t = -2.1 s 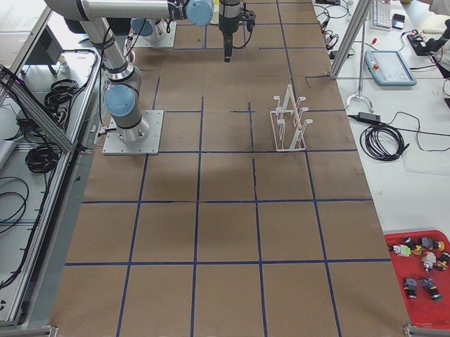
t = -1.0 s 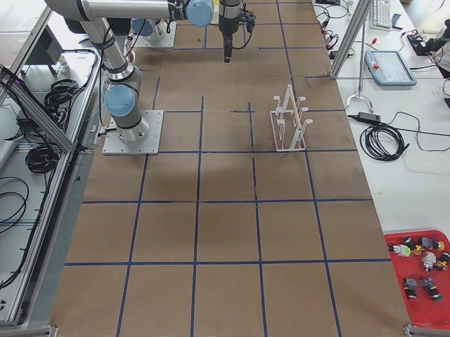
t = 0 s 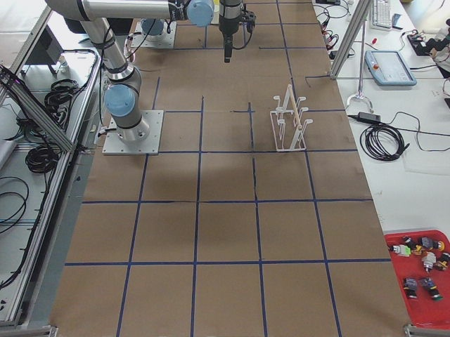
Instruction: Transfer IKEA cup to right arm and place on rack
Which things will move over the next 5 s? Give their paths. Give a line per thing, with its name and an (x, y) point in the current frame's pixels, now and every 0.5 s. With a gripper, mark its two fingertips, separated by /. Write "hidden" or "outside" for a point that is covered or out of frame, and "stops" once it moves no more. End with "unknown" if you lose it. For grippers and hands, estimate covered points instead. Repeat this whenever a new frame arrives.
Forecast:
robot's left gripper: outside outside outside/(241, 5) (239, 8)/(238, 15) (236, 11)/(236, 18) (235, 10)/(235, 17) (235, 13)/(235, 18) (236, 14)/(236, 15) outside outside outside
robot's right gripper: (227, 48)/(227, 62) (227, 48)/(227, 62) (227, 49)/(227, 62) (227, 48)/(227, 62) (227, 48)/(227, 62) (227, 48)/(227, 62) (227, 49)/(227, 62) (227, 49)/(227, 62) (227, 48)/(227, 62) (233, 46)/(233, 60) (247, 42)/(247, 58)

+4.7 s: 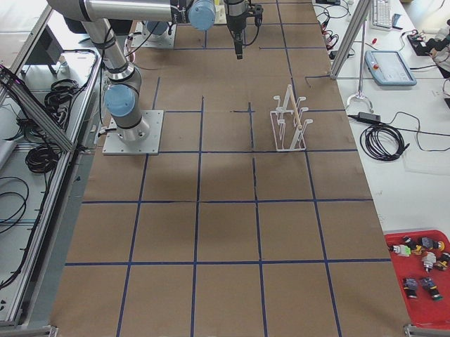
light blue cup: hidden hidden (277, 3) (271, 12) (267, 16) stops
robot's left gripper: outside outside (275, 1)/(275, 1) (264, 14)/(264, 15) (262, 17)/(262, 17) stops
robot's right gripper: (240, 44)/(240, 59) (250, 38)/(249, 55) (257, 29)/(253, 49) (261, 19)/(255, 39) (264, 15)/(256, 34) (263, 16)/(255, 34) (268, 20)/(259, 38) (270, 18)/(261, 35) stops

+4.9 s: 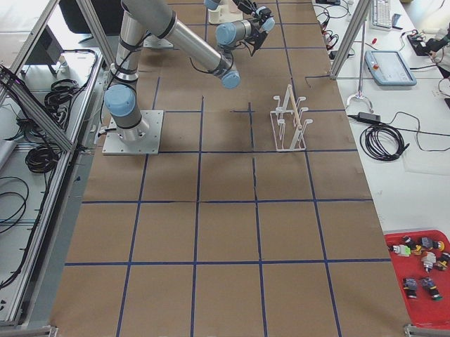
light blue cup: (266, 19) (266, 19) (266, 19) (265, 19) (265, 18) (268, 20) (275, 23) (282, 26) (291, 37) (300, 50) (308, 63)
robot's left gripper: (260, 20)/(260, 20) (260, 19)/(260, 19) (260, 19)/(260, 19) (260, 19)/(260, 19) (260, 18)/(260, 18) (261, 19)/(259, 19) (263, 14)/(252, 14) (260, 5)/(251, 5) outside outside outside
robot's right gripper: (272, 16)/(263, 32) (272, 16)/(263, 31) (272, 16)/(264, 30) (273, 15)/(265, 29) (273, 16)/(266, 28) (272, 16)/(265, 27) (274, 16)/(267, 28) (286, 19)/(280, 32) (296, 31)/(295, 47) (304, 45)/(308, 58) (312, 54)/(317, 64)

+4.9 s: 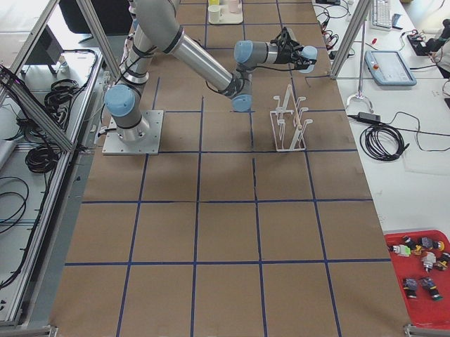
light blue cup: (307, 59) (310, 73) (311, 84) (309, 87) (308, 90) (305, 97) (302, 107) stops
robot's left gripper: outside outside outside outside outside outside outside outside/(216, 4) (215, 9)/(215, 16) (215, 14)/(215, 21) (215, 16)/(215, 21)
robot's right gripper: (311, 50)/(316, 61) (315, 66)/(321, 77) (315, 76)/(320, 88) (312, 80)/(317, 92) (311, 83)/(315, 95) (310, 84)/(314, 96) (308, 81)/(314, 98) (309, 75)/(315, 91) (302, 44)/(311, 61) (294, 23)/(300, 44) (291, 15)/(290, 37)

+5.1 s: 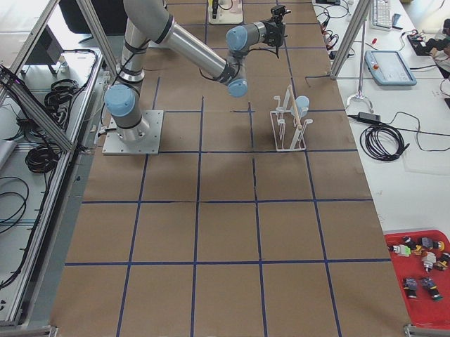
cream white cup: (214, 13) (219, 5) hidden hidden hidden hidden (278, 1) (277, 7) (277, 12) (276, 15) (276, 16)
robot's left gripper: (215, 17)/(215, 20) (218, 11)/(218, 11) outside outside outside outside (271, 2)/(271, 2) (271, 16)/(270, 16) stops
robot's right gripper: (290, 13)/(287, 35) (284, 8)/(279, 28) (281, 8)/(275, 27) (279, 9)/(274, 28) (279, 14)/(273, 32) (277, 15)/(270, 33) (277, 16)/(270, 34) (278, 17)/(270, 35) (279, 19)/(271, 36) stops

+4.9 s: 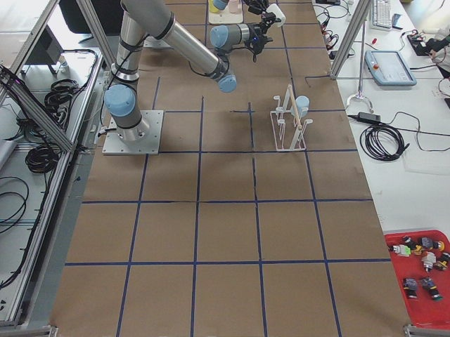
robot's right gripper: (280, 22)/(273, 39) (274, 17)/(267, 34) (271, 17)/(264, 34) (276, 14)/(268, 30) (279, 15)/(271, 31) (281, 16)/(273, 31) (283, 15)/(275, 31) (283, 14)/(275, 30) stops

